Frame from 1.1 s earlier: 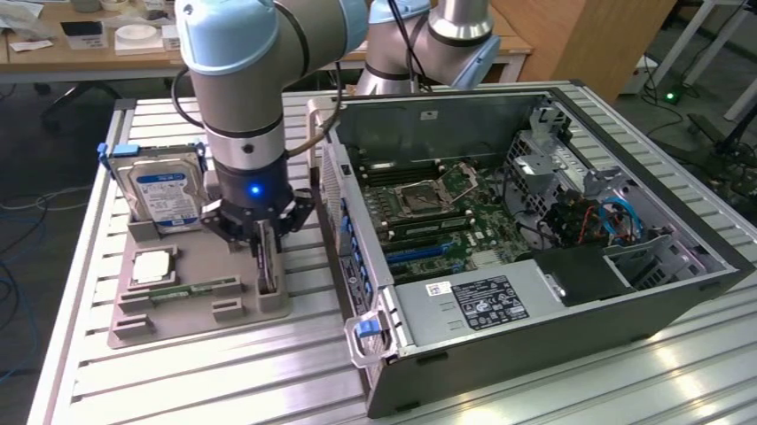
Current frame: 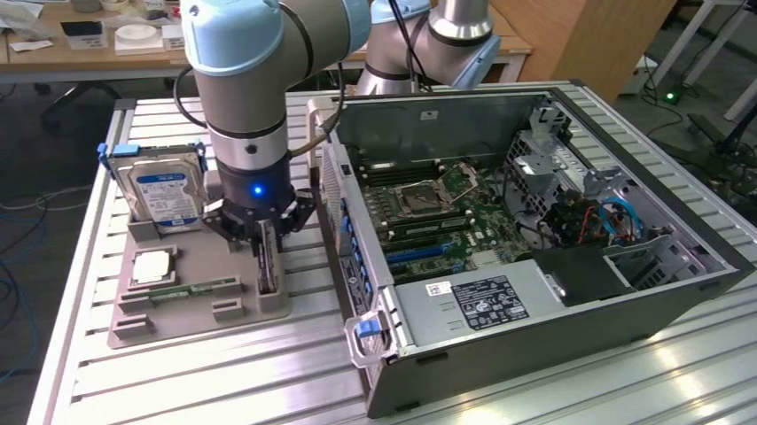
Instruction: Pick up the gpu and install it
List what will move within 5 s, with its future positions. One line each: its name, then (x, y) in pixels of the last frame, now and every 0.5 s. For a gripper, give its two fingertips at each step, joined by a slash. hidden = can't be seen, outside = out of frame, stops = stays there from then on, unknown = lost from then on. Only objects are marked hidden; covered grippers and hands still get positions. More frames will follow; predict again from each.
gripper: (278, 249)/(256, 253) (275, 250)/(253, 253) (274, 250)/(252, 254) (273, 250)/(251, 254) (271, 251)/(252, 254) (268, 251)/(255, 253) (268, 251)/(255, 253) (268, 251)/(255, 253) (268, 251)/(255, 253) (267, 246)/(254, 248) (266, 237)/(252, 239)

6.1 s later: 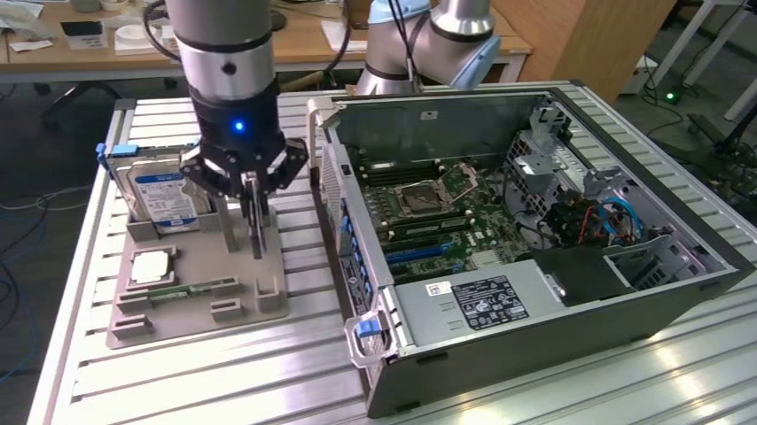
graphics card: (255, 215) (253, 201) (251, 186) (247, 169) (245, 154) (243, 140) (241, 126) (239, 114) (238, 112) (248, 111) (264, 110)
gripper: (262, 212)/(247, 213) (260, 199)/(245, 201) (258, 185)/(242, 187) (256, 170)/(239, 172) (254, 154)/(236, 156) (251, 138)/(233, 140) (249, 124)/(231, 126) (249, 122)/(231, 123) (249, 122)/(231, 122) (258, 121)/(239, 122) (274, 120)/(255, 120)

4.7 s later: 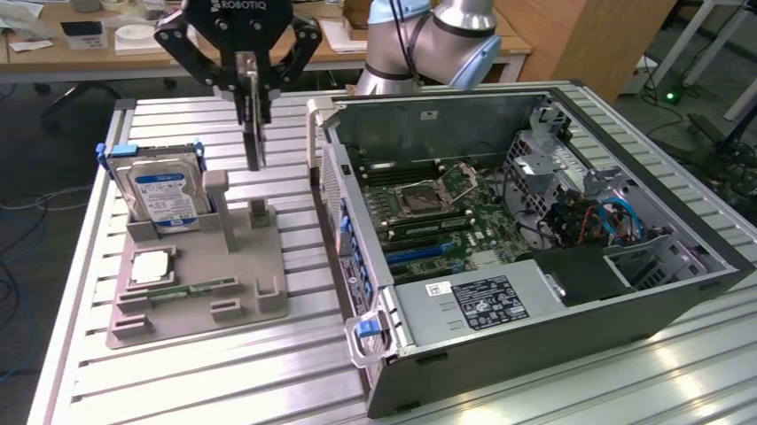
graphics card: (252, 111) (272, 110) (295, 109) (317, 108) (339, 107) (360, 106) (381, 106) (400, 105) (419, 104) (437, 103) (455, 102)
gripper: (264, 121)/(246, 121) (281, 119)/(263, 120) (302, 118)/(285, 118) (322, 117)/(305, 117) (342, 115)/(326, 116) (363, 114)/(347, 115) (382, 114)/(367, 114) (399, 113)/(384, 113) (415, 112)/(401, 112) (433, 111)/(419, 111) (451, 110)/(437, 111)

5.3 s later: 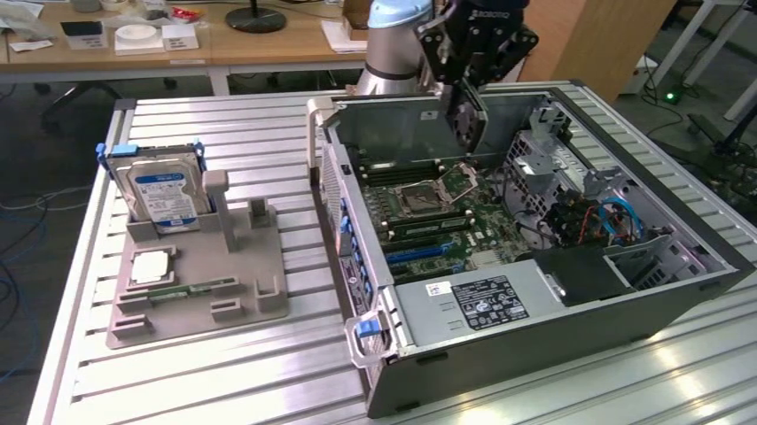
graphics card: (466, 102) (482, 101) (497, 100) (508, 99) stops
gripper: (461, 110)/(447, 110) (478, 109)/(465, 109) (494, 108)/(481, 109) (506, 107)/(494, 108) stops

